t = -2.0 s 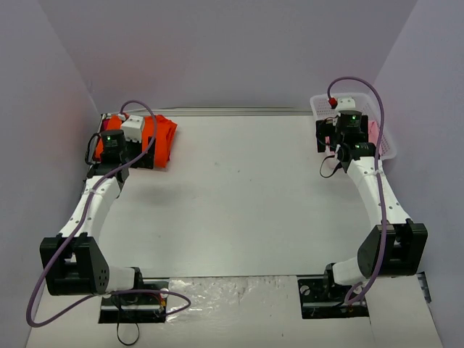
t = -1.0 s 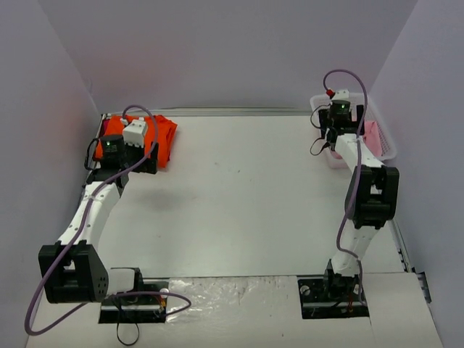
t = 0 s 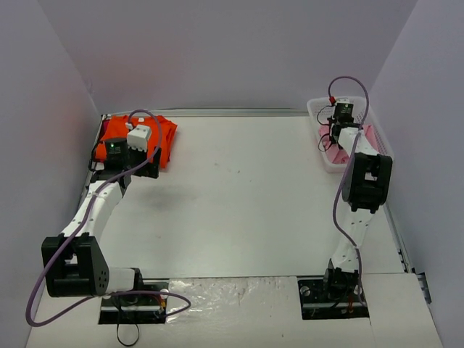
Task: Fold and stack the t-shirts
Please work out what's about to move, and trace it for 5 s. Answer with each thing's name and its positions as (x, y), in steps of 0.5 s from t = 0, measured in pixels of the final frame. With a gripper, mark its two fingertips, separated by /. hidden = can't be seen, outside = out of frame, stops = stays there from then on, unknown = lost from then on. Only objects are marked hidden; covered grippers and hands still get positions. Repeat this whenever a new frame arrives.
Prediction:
pink t-shirt: (349, 143) (301, 95) (262, 194) (262, 200) stops
robot's left gripper: (134, 161)/(158, 166) (134, 159)/(158, 165) (132, 158)/(157, 163) (138, 159)/(162, 166) (148, 165)/(170, 172) (149, 167)/(171, 174) (154, 167)/(175, 175) (167, 169)/(186, 179) (177, 174)/(195, 185) (181, 176)/(199, 187) (208, 184)/(220, 190)
robot's right gripper: (338, 137)/(338, 137) (316, 78)/(317, 78) (279, 155)/(298, 136) (286, 166)/(298, 156) (278, 188)/(287, 179) (278, 207)/(286, 196) (292, 210)/(301, 200) (305, 215)/(314, 205) (304, 220)/(312, 210) (308, 217)/(308, 217) (307, 216)/(307, 216)

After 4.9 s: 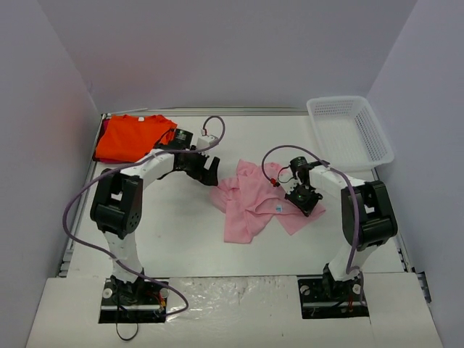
pink t-shirt: (262, 200) (262, 200) (248, 182) (236, 184) (225, 203) (223, 208) (223, 208) (223, 208) (219, 202) (220, 169) (235, 170)
robot's left gripper: (204, 176)/(218, 184) (223, 200)/(223, 200) (188, 154)/(188, 154) (160, 172)/(160, 172) (172, 212)/(175, 240) (176, 184)/(191, 199) (175, 164)/(191, 175) (177, 171)/(184, 175) (177, 174)/(177, 174) (145, 112)/(145, 112) (140, 175)/(140, 175)
robot's right gripper: (307, 216)/(307, 216) (307, 216)/(307, 216) (310, 176)/(310, 176) (313, 163)/(313, 163) (310, 172)/(310, 172) (308, 176)/(308, 176) (307, 183)/(307, 183) (306, 183)/(306, 183) (306, 183)/(306, 183) (313, 127)/(313, 127) (318, 176)/(340, 156)

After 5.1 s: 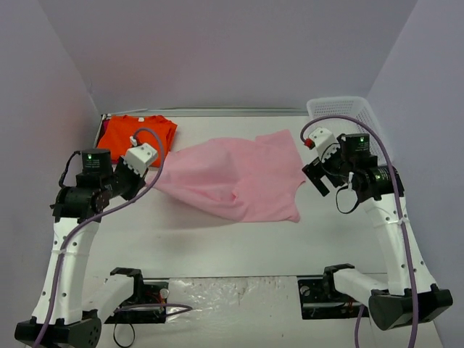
pink t-shirt: (239, 178) (234, 181) (230, 185) (229, 185) (229, 183) (232, 169) (234, 166) (236, 170) (233, 168) (234, 158) (238, 135)
robot's left gripper: (144, 184)/(144, 184) (158, 207)/(158, 207) (159, 205)/(159, 205) (159, 205)/(159, 205) (159, 205)/(159, 205) (146, 189)/(146, 189) (128, 166)/(128, 166) (119, 164)/(119, 164) (109, 129)/(109, 129) (141, 99)/(141, 99) (121, 91)/(121, 91)
robot's right gripper: (317, 181)/(339, 162) (302, 189)/(310, 180) (282, 205)/(287, 199) (279, 210)/(283, 204) (278, 207)/(278, 207) (297, 157)/(297, 157) (320, 157)/(320, 157) (329, 159)/(329, 159) (340, 122)/(340, 122) (315, 94)/(315, 94) (346, 79)/(346, 79)

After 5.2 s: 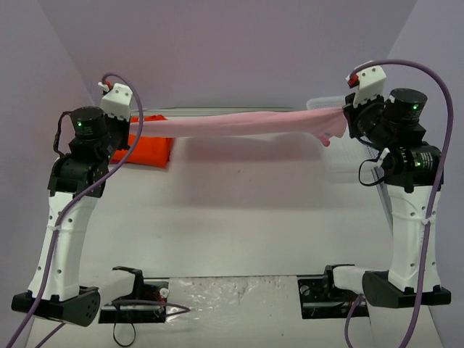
pink t-shirt: (239, 126) (236, 159) (246, 181) (242, 186) (242, 185) (241, 184) (241, 185) (246, 182) (252, 179) (256, 177) (256, 177)
robot's left gripper: (121, 126)/(121, 126) (88, 105)/(88, 105) (152, 111)/(165, 117) (163, 125)/(182, 140) (140, 122)/(165, 136) (130, 137)/(156, 151) (129, 145)/(155, 157) (131, 145)/(157, 157) (135, 146)/(160, 159) (138, 146)/(162, 159) (161, 183)/(175, 206)
robot's right gripper: (345, 110)/(345, 110) (370, 93)/(370, 93) (318, 105)/(332, 100) (313, 127)/(337, 116) (298, 144)/(298, 144) (277, 147)/(277, 147) (272, 148)/(272, 148) (276, 147)/(276, 147) (290, 145)/(290, 145) (283, 139)/(294, 133) (301, 166)/(316, 156)

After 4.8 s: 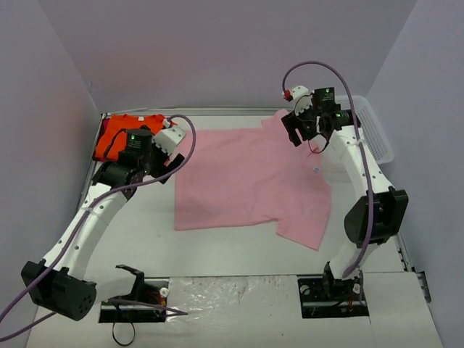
pink t-shirt: (256, 177) (256, 177) (256, 177) (256, 177) (254, 176) (250, 175) (245, 173) stops
robot's left gripper: (145, 151)/(167, 168) (164, 204)/(171, 228) (170, 212)/(174, 237) (177, 220)/(179, 228) (175, 218)/(175, 218) (173, 193)/(173, 193) (169, 190)/(169, 190) (164, 187)/(164, 187) stops
robot's right gripper: (291, 140)/(304, 130) (309, 177)/(325, 168) (316, 182)/(333, 175) (316, 182)/(333, 175) (314, 190)/(328, 182) (298, 216)/(301, 210) (288, 236)/(289, 230) (283, 248)/(284, 239) (281, 257)/(281, 246) (278, 254)/(278, 252) (281, 246)/(281, 246)

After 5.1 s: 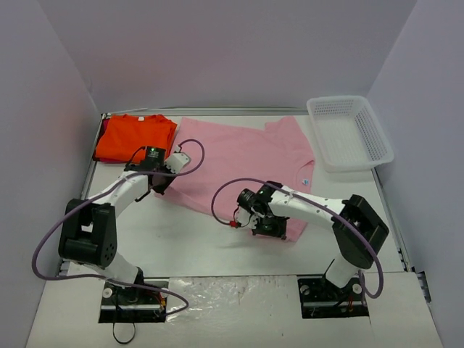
robot's left gripper: (162, 187)/(162, 187) (164, 202)/(164, 202) (161, 202)/(161, 202) (162, 198)/(162, 198) (166, 188)/(166, 188) (165, 183)/(168, 188) (162, 160)/(172, 170) (162, 176)/(163, 177) (169, 187)/(169, 187) (174, 190)/(174, 190) (175, 196)/(175, 196)
robot's right gripper: (284, 240)/(284, 240) (302, 225)/(302, 225) (304, 202)/(304, 202) (296, 187)/(296, 187) (295, 181)/(295, 181) (293, 181)/(293, 180) (289, 165)/(292, 161) (302, 177)/(302, 177) (304, 196)/(304, 196) (300, 203)/(300, 203) (301, 210)/(301, 210)

